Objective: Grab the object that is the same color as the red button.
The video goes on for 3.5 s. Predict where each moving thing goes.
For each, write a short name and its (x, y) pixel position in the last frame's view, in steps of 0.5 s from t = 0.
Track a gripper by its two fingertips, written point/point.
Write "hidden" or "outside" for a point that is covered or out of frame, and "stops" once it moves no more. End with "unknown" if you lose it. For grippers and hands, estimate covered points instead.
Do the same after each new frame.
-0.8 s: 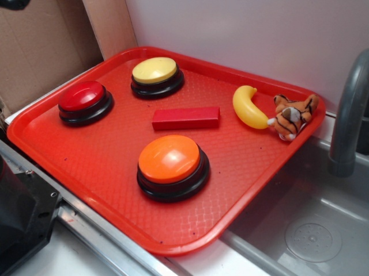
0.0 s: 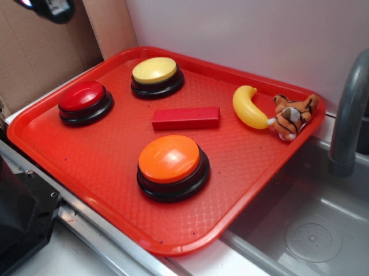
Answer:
red rectangular block: (186, 118) (186, 118) (186, 118) (186, 118) (187, 120) (183, 114) (157, 94) (125, 59)
robot's right gripper: (35, 0)/(60, 9) (118, 19)/(137, 36) (170, 45)/(189, 66) (192, 85)/(205, 110) (198, 103)/(209, 129) (203, 105)/(212, 123) (170, 78)/(187, 90) (113, 16)/(137, 17)

